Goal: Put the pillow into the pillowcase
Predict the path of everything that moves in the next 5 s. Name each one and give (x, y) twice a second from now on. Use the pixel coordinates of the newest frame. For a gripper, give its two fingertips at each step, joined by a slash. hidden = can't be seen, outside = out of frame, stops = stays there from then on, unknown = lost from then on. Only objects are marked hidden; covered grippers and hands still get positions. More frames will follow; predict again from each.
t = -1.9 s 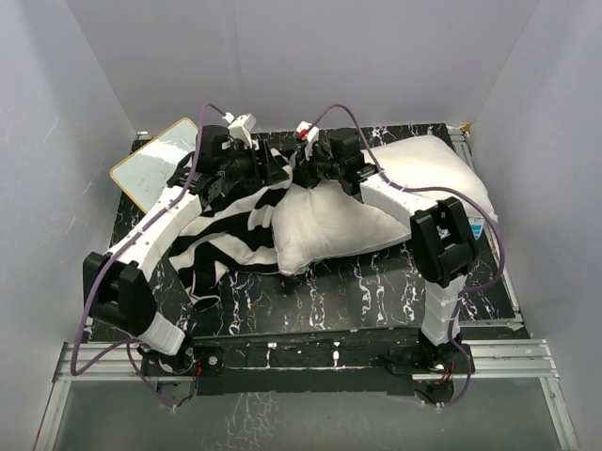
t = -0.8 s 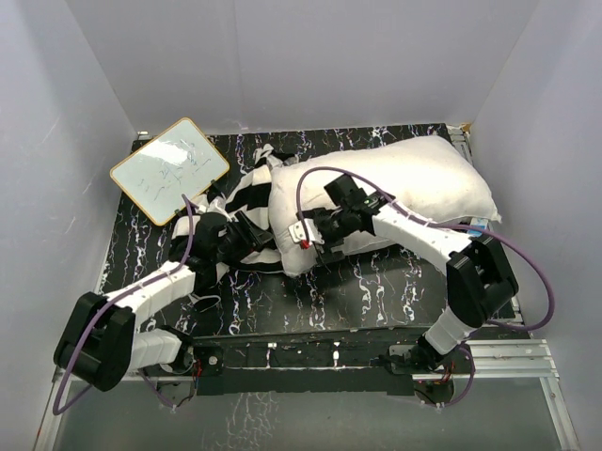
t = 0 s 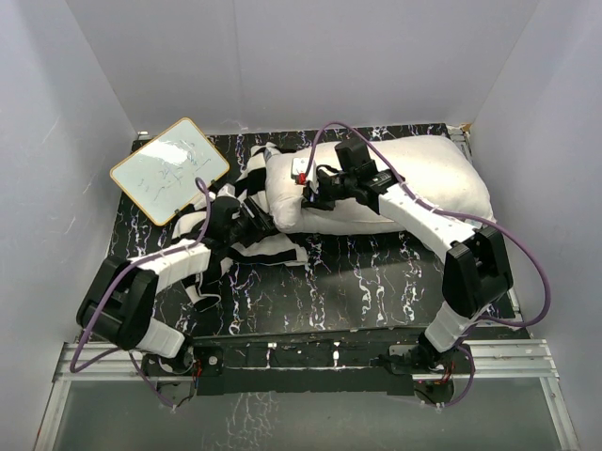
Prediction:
white pillow: (378, 187) (377, 187) (373, 189) (368, 192) (365, 194) (362, 197) (356, 204) stops
black and white striped pillowcase: (233, 228) (233, 228) (230, 229) (229, 232) (229, 238) (228, 243) (226, 248) (224, 249) (223, 248) (223, 245) (224, 241)
robot's left gripper: (265, 232)/(277, 222) (270, 235)/(272, 234) (275, 229)/(277, 229) (282, 235)/(283, 234) (284, 244)/(286, 243) (287, 255)/(289, 254) (273, 277)/(286, 267) (240, 221)/(267, 219) (219, 198)/(242, 185) (230, 189)/(247, 179) (233, 188)/(251, 179)
robot's right gripper: (299, 204)/(299, 200) (299, 205)/(299, 201) (297, 205)/(298, 201) (284, 217)/(285, 213) (283, 222)/(284, 220) (279, 230)/(281, 227) (280, 254)/(280, 244) (296, 249)/(287, 217) (275, 190)/(285, 166) (288, 187)/(289, 184) (290, 190)/(291, 187)

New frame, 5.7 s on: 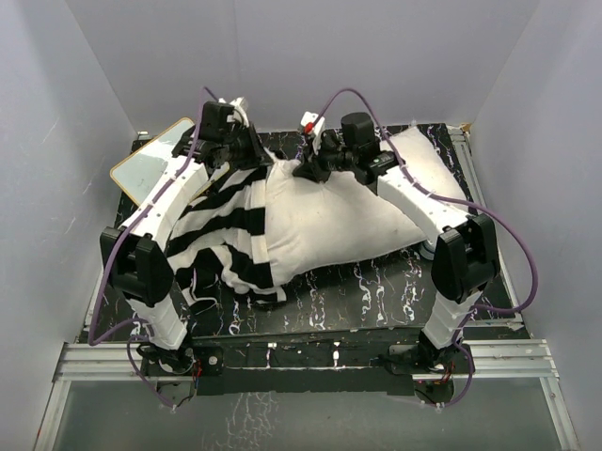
white pillow: (357, 207) (363, 210) (369, 214) (370, 216) (370, 216) (370, 215) (368, 213) (368, 211) (370, 209) (372, 203) (373, 191)
black and white striped pillowcase: (226, 235) (232, 235) (239, 235) (244, 235) (245, 235) (246, 234) (242, 234) (240, 235) (240, 234) (238, 231) (238, 226)
small blue and white jar: (430, 248) (437, 253) (444, 257) (444, 257) (444, 257) (444, 257) (444, 257) (446, 257) hidden hidden (447, 256)
robot's left gripper: (272, 163)/(274, 162) (315, 162)/(322, 161) (268, 159)/(301, 160) (263, 148)/(295, 149) (294, 163)/(299, 162) (327, 158)/(328, 158) (297, 157)/(320, 147) (257, 230)/(276, 227) (272, 264)/(291, 261) (281, 264)/(284, 264) (295, 243)/(298, 243)
robot's right gripper: (292, 173)/(294, 169) (306, 176)/(309, 173) (309, 187)/(311, 185) (309, 192)/(310, 189) (309, 193)/(310, 190) (309, 190)/(311, 187) (310, 181)/(318, 173) (324, 183)/(333, 149) (335, 271)/(318, 236) (309, 246)/(308, 237) (303, 197)/(305, 194)

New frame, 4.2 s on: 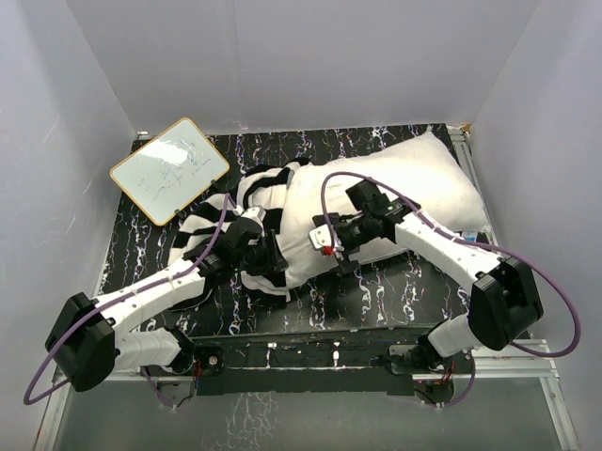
white pillow: (371, 209) (373, 198) (373, 188) (373, 190) (371, 189) (369, 189) (367, 189) (366, 187) (362, 185) stops
black and white striped pillowcase: (240, 234) (237, 228) (238, 225) (239, 225) (239, 224) (240, 223) (240, 222) (239, 221) (237, 216) (237, 218) (238, 224)
robot's left gripper: (275, 265)/(287, 263) (286, 255)/(288, 254) (303, 242)/(306, 242) (308, 237)/(310, 237) (290, 259)/(309, 258) (267, 281)/(288, 278) (271, 293)/(290, 286) (283, 280)/(287, 278) (305, 253)/(307, 252) (311, 259)/(315, 258) (269, 246)/(291, 255)
robot's right gripper: (328, 271)/(313, 237) (306, 222)/(307, 219) (300, 201)/(302, 199) (304, 206)/(305, 205) (300, 234)/(302, 220) (313, 247)/(303, 211) (310, 256)/(305, 225) (297, 238)/(300, 222) (281, 194)/(283, 192) (278, 214)/(280, 211) (294, 244)/(290, 214)

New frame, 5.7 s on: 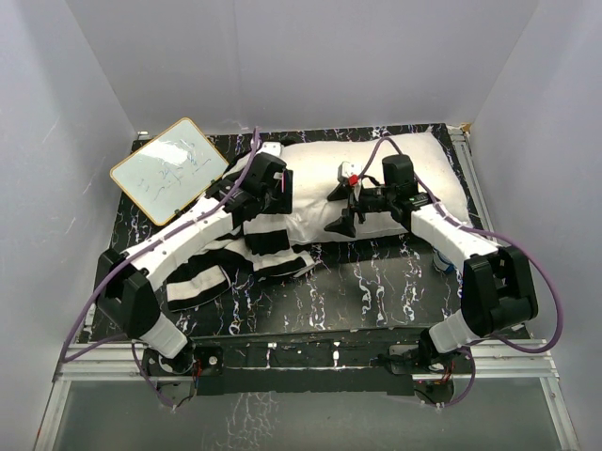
white pillow: (358, 189) (360, 189) (348, 197) (344, 197) (344, 199) (348, 202) (350, 204) (344, 184) (355, 204) (362, 222) (360, 225)
black and white striped pillowcase: (239, 234) (239, 235) (233, 236) (233, 237) (235, 235) (235, 235) (235, 235) (239, 206) (251, 222) (254, 241) (254, 242)
robot's left gripper: (263, 202)/(287, 203) (281, 204)/(284, 204) (283, 226)/(299, 227) (248, 195)/(281, 199) (249, 192)/(275, 192) (258, 177)/(276, 174) (267, 188)/(275, 187) (305, 134)/(308, 134) (304, 211)/(306, 211) (268, 191)/(297, 194) (274, 167)/(304, 174)
robot's right gripper: (324, 227)/(328, 197) (311, 213)/(314, 205) (302, 236)/(302, 227) (305, 195)/(306, 163) (296, 175)/(301, 171) (302, 178)/(304, 175) (301, 182)/(303, 179) (304, 139)/(306, 137) (313, 210)/(315, 207) (315, 219)/(315, 216) (315, 221)/(315, 217)

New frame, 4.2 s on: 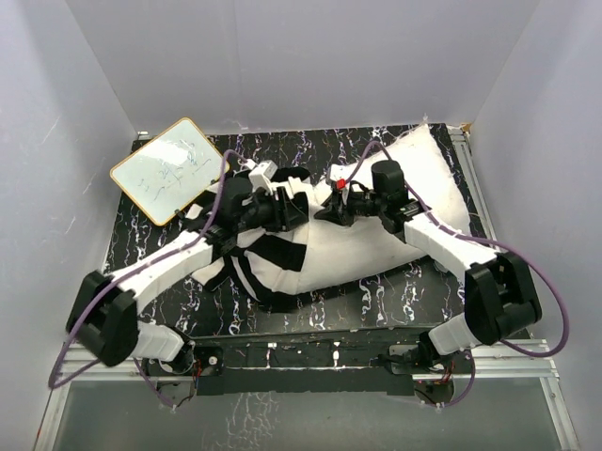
white pillow: (362, 221) (361, 224) (361, 226) (357, 197) (357, 165) (366, 192) (357, 203) (352, 211) (350, 213) (347, 214) (339, 215)
black and white striped pillowcase: (254, 241) (254, 242) (255, 243) (252, 217) (249, 183) (255, 200) (261, 200) (266, 211) (267, 214) (268, 214) (267, 220)
robot's left gripper: (296, 216)/(307, 217) (263, 152)/(297, 157) (285, 189)/(311, 195) (307, 169)/(309, 169) (301, 140)/(304, 141) (308, 192)/(310, 194) (298, 201)/(307, 207) (259, 208)/(282, 210) (258, 190)/(286, 181) (287, 188)/(290, 188) (339, 179)/(341, 179)
robot's right gripper: (314, 216)/(314, 212) (315, 220)/(315, 216) (315, 222)/(316, 218) (314, 188)/(315, 184) (315, 172)/(316, 168) (324, 234)/(323, 206) (351, 218)/(359, 185) (348, 248)/(350, 217) (339, 219)/(346, 186) (335, 210)/(338, 200) (320, 188)/(321, 186)

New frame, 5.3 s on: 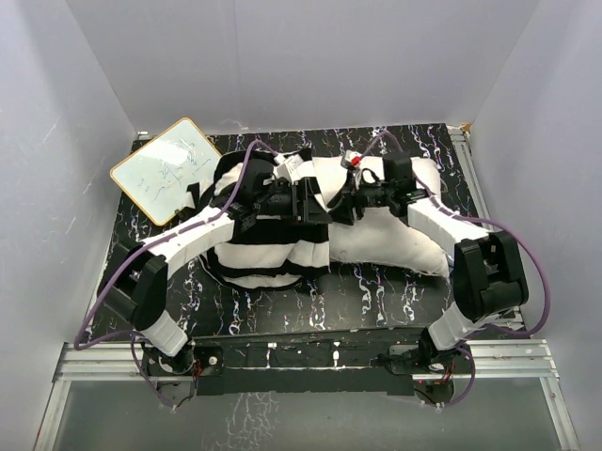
white pillow: (334, 216) (332, 215) (331, 214) (328, 210) (323, 206) (323, 212) (326, 214) (326, 213) (329, 159) (336, 176) (345, 211)
black and white striped pillowcase: (265, 225) (263, 222) (262, 220) (267, 216) (273, 221) (273, 242) (273, 251) (273, 250) (265, 186) (260, 196) (255, 225)
robot's left gripper: (320, 222)/(332, 219) (269, 148)/(301, 152) (286, 174)/(313, 180) (308, 166)/(311, 167) (355, 112)/(357, 112) (330, 210)/(332, 211) (332, 213)/(333, 214) (336, 217)/(337, 218) (305, 98)/(307, 98) (319, 226)/(320, 227) (298, 248)/(310, 260)
robot's right gripper: (324, 216)/(328, 205) (349, 188)/(363, 160) (350, 182)/(369, 161) (342, 182)/(346, 177) (343, 127)/(345, 125) (350, 222)/(350, 213) (358, 197)/(359, 156) (335, 181)/(334, 177) (339, 108)/(342, 105) (345, 229)/(346, 224) (353, 251)/(346, 222)

